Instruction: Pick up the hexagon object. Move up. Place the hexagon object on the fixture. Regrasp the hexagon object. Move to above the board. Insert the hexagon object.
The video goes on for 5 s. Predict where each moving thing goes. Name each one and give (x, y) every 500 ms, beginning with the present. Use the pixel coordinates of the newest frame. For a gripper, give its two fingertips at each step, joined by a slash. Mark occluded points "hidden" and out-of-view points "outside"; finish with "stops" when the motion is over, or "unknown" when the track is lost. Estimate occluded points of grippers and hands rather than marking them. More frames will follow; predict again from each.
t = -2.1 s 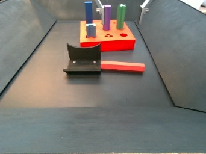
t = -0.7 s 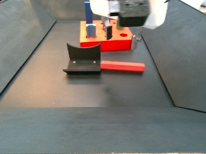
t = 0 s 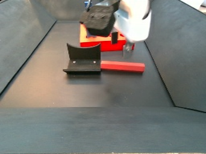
red hexagonal peg: (123, 67) (123, 67) (123, 67) (123, 67) (123, 67) (123, 66) (122, 64) (123, 59) (124, 49) (126, 36) (125, 22)
gripper: (114, 44)/(126, 56) (115, 50)/(119, 64) (116, 55)/(115, 69) (118, 60)/(116, 74) (119, 62)/(117, 76) (118, 66)/(118, 72) (118, 63)/(117, 70) (118, 61)/(117, 68) (119, 51)/(118, 57) (120, 37)/(119, 43) (122, 20)/(121, 26)

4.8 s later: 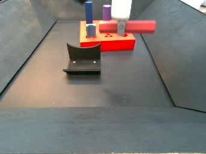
red hexagonal peg: (127, 27) (120, 15) (107, 13) (100, 13) (91, 13) (82, 14) (83, 14) (83, 14) (85, 23) (84, 41) (83, 49)
gripper: (121, 29)/(120, 34) (117, 16)/(117, 21) (101, 15)/(105, 19) (94, 16)/(101, 20) (88, 15)/(98, 18) (77, 13)/(89, 17) (76, 13)/(88, 14) (77, 13)/(89, 14) (79, 25)/(91, 25) (78, 44)/(89, 44) (72, 53)/(94, 52)

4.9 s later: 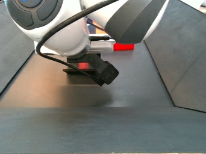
gripper: (74, 53)/(92, 52) (69, 44)/(93, 43) (67, 27)/(93, 26) (65, 7)/(91, 5) outside outside outside outside outside outside (69, 11)/(95, 9)

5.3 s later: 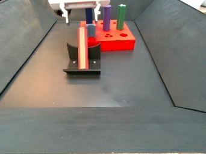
red hexagonal peg: (83, 49) (83, 49) (81, 43) (76, 23) (73, 7) hidden hidden hidden hidden hidden hidden
gripper: (71, 24)/(95, 22) (72, 38)/(95, 37) (76, 36)/(87, 35) (71, 17)/(83, 15) outside outside outside outside outside outside outside

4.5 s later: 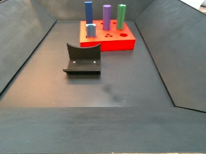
red hexagonal peg: hidden hidden hidden (123, 1) (125, 5) (124, 13) (127, 14) (128, 14) (126, 16) (126, 17) (126, 18)
gripper: outside outside outside outside outside outside/(131, 1) (123, 1)/(132, 3) (125, 1)/(134, 3) (125, 4)/(134, 6) (124, 6)/(133, 8) (123, 11)/(131, 13)

